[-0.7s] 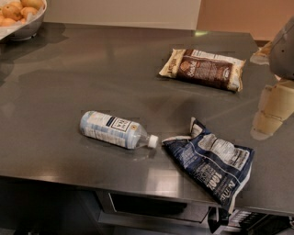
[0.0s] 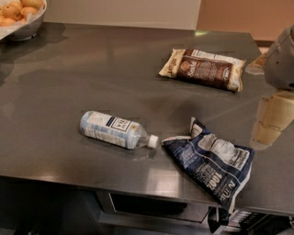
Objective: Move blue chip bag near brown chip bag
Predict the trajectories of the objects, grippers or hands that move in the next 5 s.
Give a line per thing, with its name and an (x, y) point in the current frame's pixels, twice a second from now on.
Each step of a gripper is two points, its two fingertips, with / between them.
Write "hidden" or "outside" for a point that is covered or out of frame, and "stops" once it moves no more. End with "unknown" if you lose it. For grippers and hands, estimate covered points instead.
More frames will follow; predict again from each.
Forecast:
blue chip bag: (212, 162) (212, 162) (212, 162) (211, 161) (208, 156) (213, 138) (218, 121) (217, 101) (214, 87) (212, 77) (215, 74)
robot gripper: (247, 70)/(256, 147) (240, 94)/(252, 170) (235, 110)/(246, 187) (232, 124)/(240, 191) (229, 137)/(232, 177) (235, 129)/(235, 154) (240, 120)/(239, 131) (237, 101)/(235, 112) (231, 88)/(229, 97) (227, 80)/(225, 87) (227, 76)/(225, 83)

